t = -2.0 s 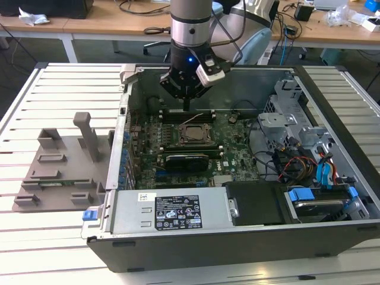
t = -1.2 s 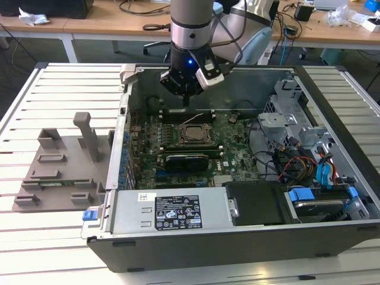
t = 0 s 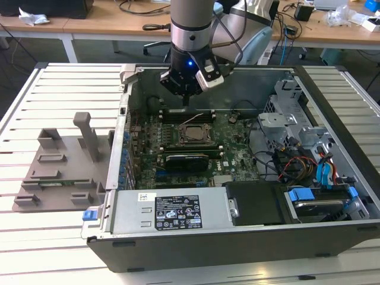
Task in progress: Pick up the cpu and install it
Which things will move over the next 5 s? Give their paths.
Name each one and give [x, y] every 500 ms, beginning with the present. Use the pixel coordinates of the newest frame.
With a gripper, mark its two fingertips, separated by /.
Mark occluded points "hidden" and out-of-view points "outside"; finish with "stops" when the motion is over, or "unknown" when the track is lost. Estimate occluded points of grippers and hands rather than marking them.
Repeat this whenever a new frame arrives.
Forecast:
gripper: [185, 105]/[185, 105] [185, 105]/[185, 105] [185, 106]/[185, 106] [185, 106]/[185, 106] [185, 107]/[185, 107] [185, 108]/[185, 108] [185, 109]/[185, 109] [184, 113]/[184, 113] [184, 116]/[184, 116] stops

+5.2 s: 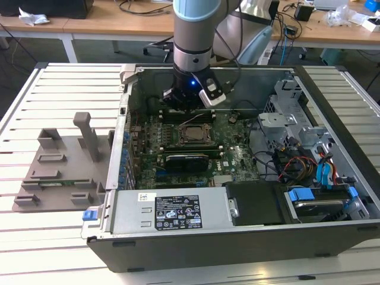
gripper: [186, 119]/[186, 119] [189, 120]/[189, 120] [190, 121]/[190, 121] [192, 122]/[192, 122] [194, 123]/[193, 123] stops

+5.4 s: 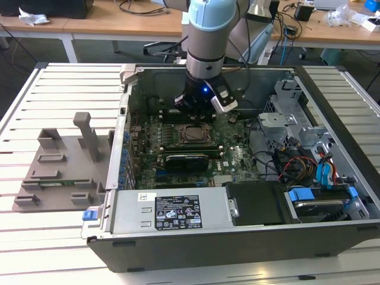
gripper: [196, 125]/[196, 125] [196, 125]/[196, 125] [197, 126]/[197, 126] [199, 127]/[199, 127] [199, 127]/[199, 127] [198, 126]/[198, 126] [192, 126]/[191, 126] [185, 126]/[184, 126] [182, 125]/[182, 125] stops

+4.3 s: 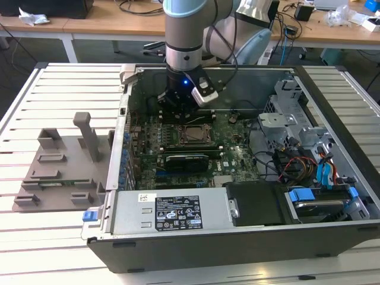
gripper: [182, 124]/[182, 124] [182, 123]/[182, 123] [182, 123]/[182, 123] [184, 123]/[184, 123] [186, 123]/[186, 123] [188, 123]/[188, 123] [191, 123]/[191, 123] [193, 123]/[193, 123] [195, 124]/[195, 124] stops

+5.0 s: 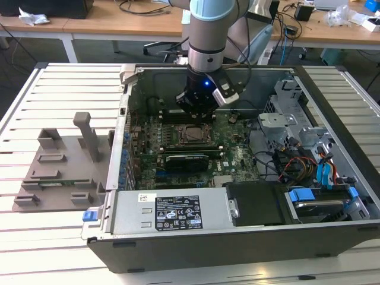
gripper: [198, 124]/[197, 124] [198, 125]/[198, 125] [199, 125]/[199, 125] [199, 125]/[199, 125] [199, 123]/[199, 123] [200, 124]/[199, 124] [200, 128]/[200, 128] [201, 132]/[201, 132] [201, 133]/[201, 133] [202, 128]/[202, 128] [203, 123]/[202, 123]

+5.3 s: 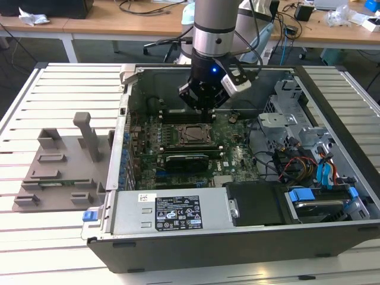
gripper: [203, 121]/[203, 121] [203, 121]/[203, 121] [203, 121]/[203, 121] [203, 121]/[203, 121] [203, 124]/[203, 124] [204, 129]/[204, 129] [204, 130]/[204, 130] [204, 125]/[203, 125] [204, 129]/[204, 129] [200, 136]/[200, 136] [195, 142]/[195, 142]

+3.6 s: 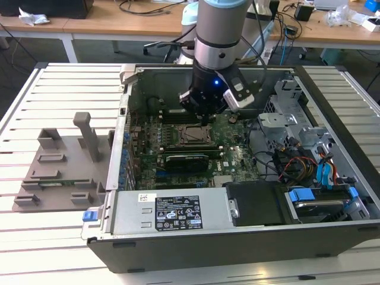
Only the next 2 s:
gripper: [204, 125]/[203, 125] [204, 130]/[204, 130] [199, 138]/[198, 138] [194, 143]/[194, 143] [191, 146]/[191, 146]

